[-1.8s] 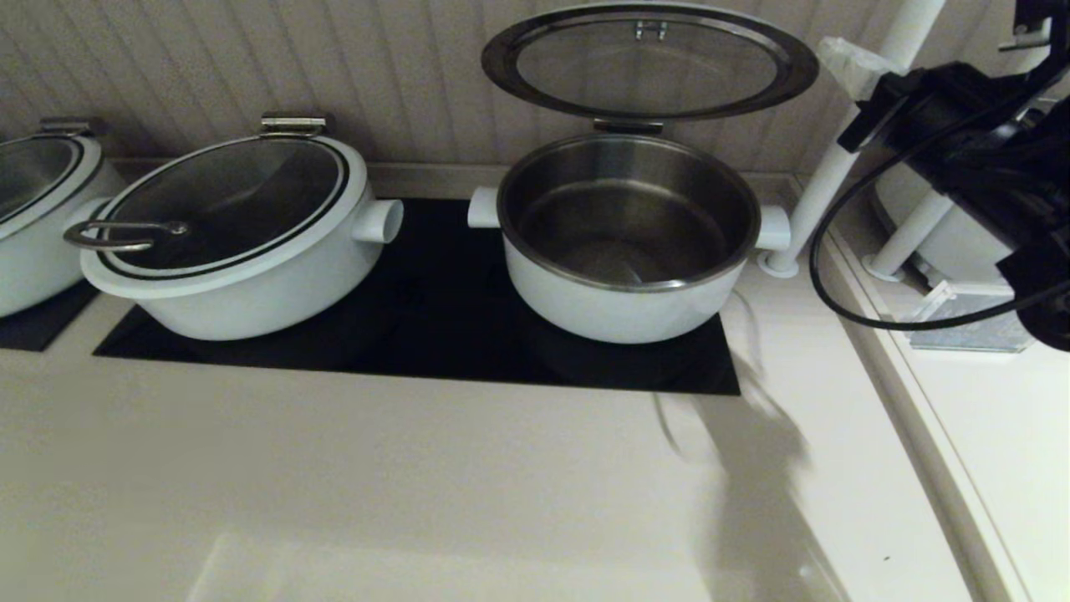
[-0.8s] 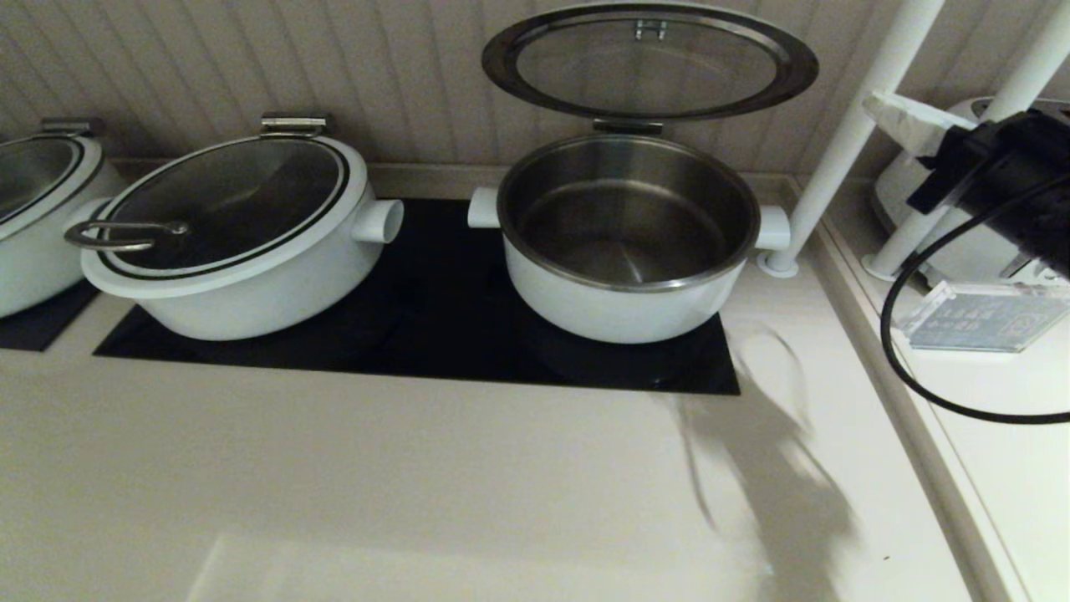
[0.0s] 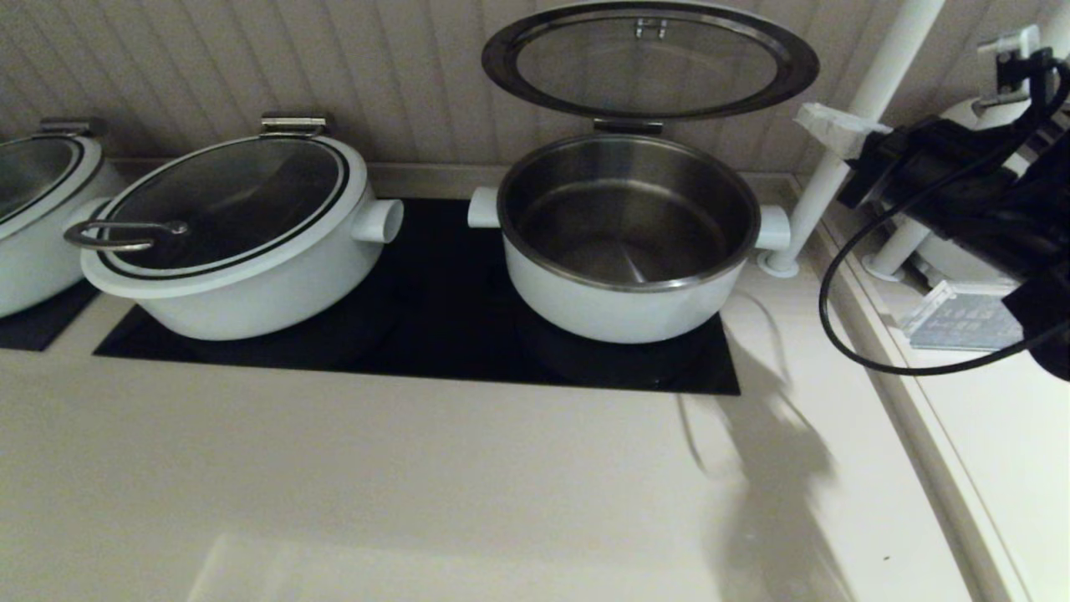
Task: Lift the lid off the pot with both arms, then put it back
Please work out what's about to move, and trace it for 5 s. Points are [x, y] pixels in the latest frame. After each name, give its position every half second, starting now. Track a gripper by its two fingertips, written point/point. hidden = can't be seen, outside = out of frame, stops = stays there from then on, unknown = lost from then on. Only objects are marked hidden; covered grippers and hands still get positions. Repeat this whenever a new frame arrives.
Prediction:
white-rimmed glass pot lid: [650, 62] [650, 62] [651, 57] [654, 37] [655, 23] [655, 23] [654, 31] stops
robot's right gripper: [791, 112]/[793, 112] [767, 92]/[769, 92] [764, 72]/[766, 71] [766, 41]/[768, 41] [771, 21]/[773, 20] [773, 25]/[775, 24] [790, 44]/[792, 44] [819, 45]/[821, 45] [862, 12]/[864, 12] outside outside

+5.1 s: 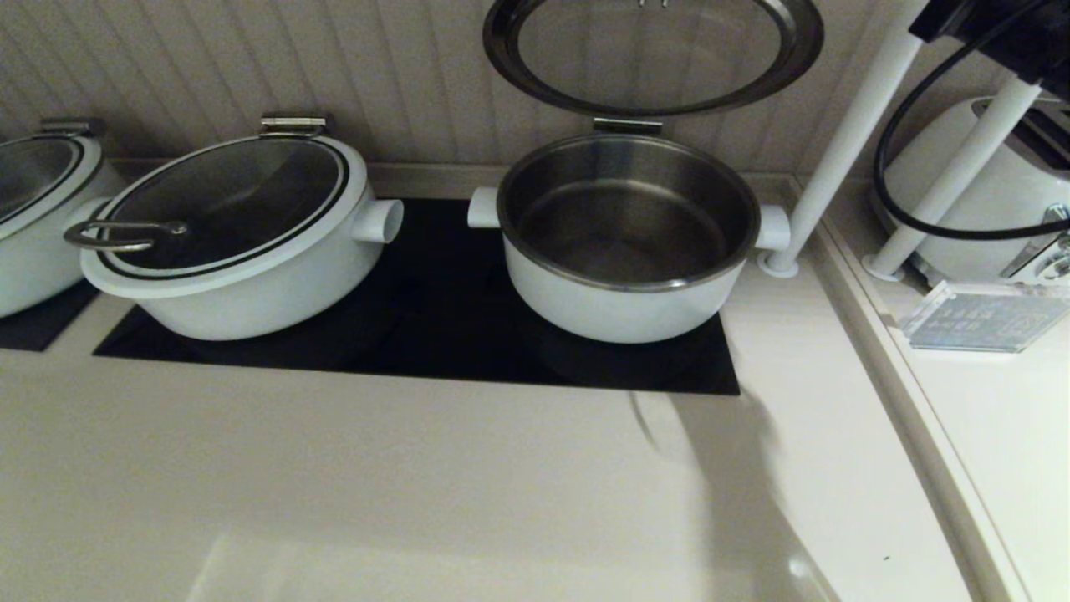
white-rimmed glass pot lid: [654, 33] [654, 33] [654, 33] [654, 33] [652, 36] [652, 39] [652, 42] [650, 50] [648, 56] [647, 60] [647, 69]
robot's right gripper: outside outside outside outside outside outside outside outside [750, 2]/[752, 1] [746, 3]/[748, 2] [745, 17]/[747, 16]

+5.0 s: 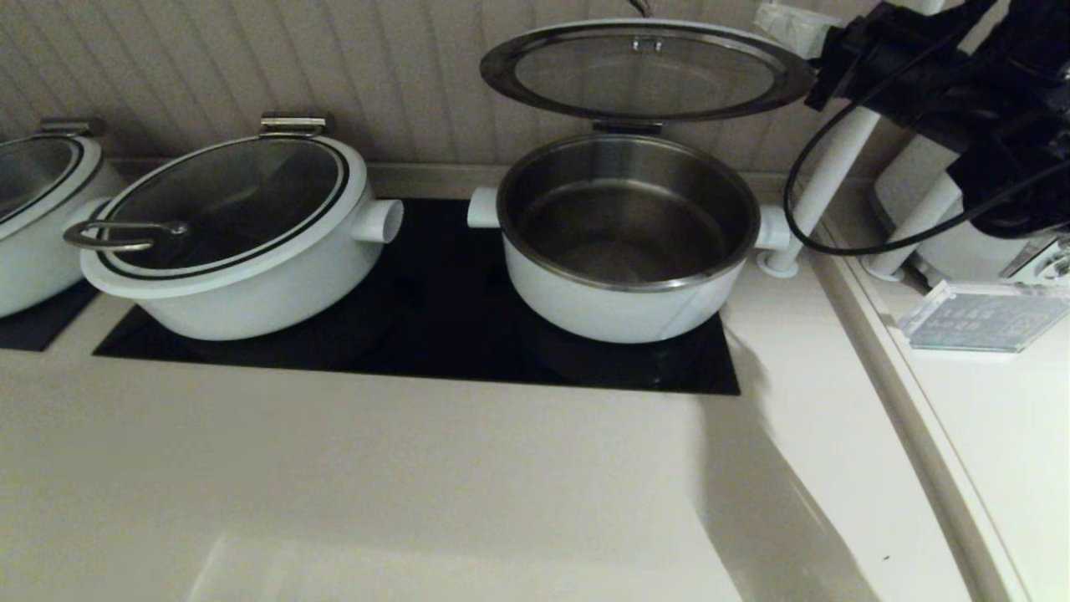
white-rimmed glass pot lid: [647, 69] [645, 92] [644, 105] [642, 117] [635, 137] [631, 164] [629, 177] [629, 188] [628, 199] [627, 208] [627, 210]
robot's right gripper: [745, 17]/[747, 16] [736, 50]/[738, 49] [734, 71]/[735, 70] [725, 90]/[727, 88] [708, 109]/[709, 108] [699, 143]/[701, 141] [695, 167]/[696, 166] [692, 190]/[694, 188] [688, 199]/[689, 197] [683, 225]/[685, 223] [682, 242]/[684, 240]

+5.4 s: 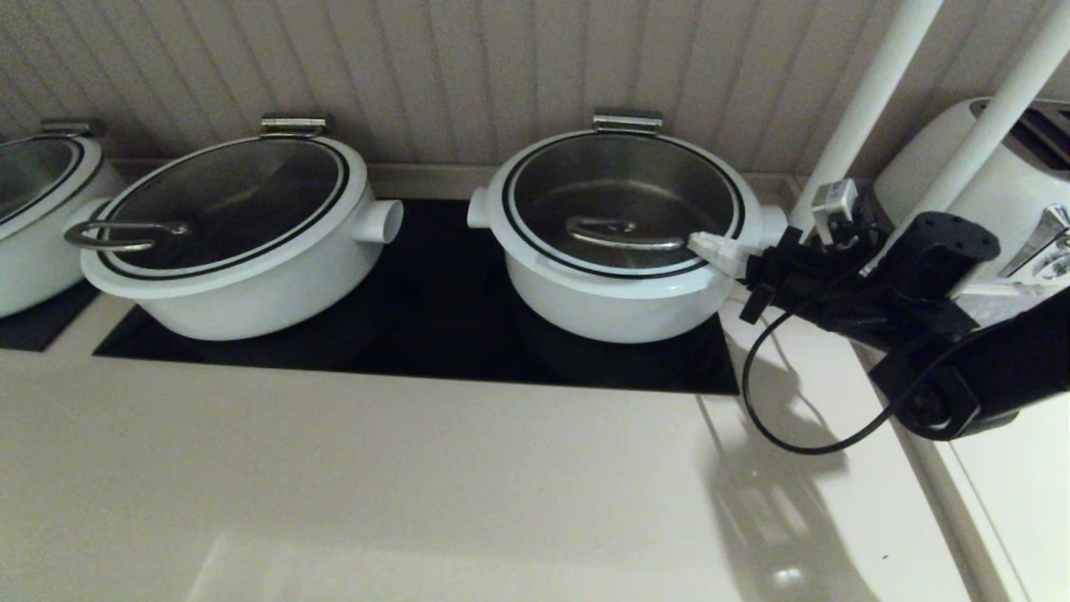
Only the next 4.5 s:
robot's right gripper: [682, 246]/[683, 244] [685, 244]/[687, 242] [715, 220]/[717, 218] [778, 173]/[779, 171] [924, 208]/[926, 207] [1012, 437]/[1015, 435] outside outside stops

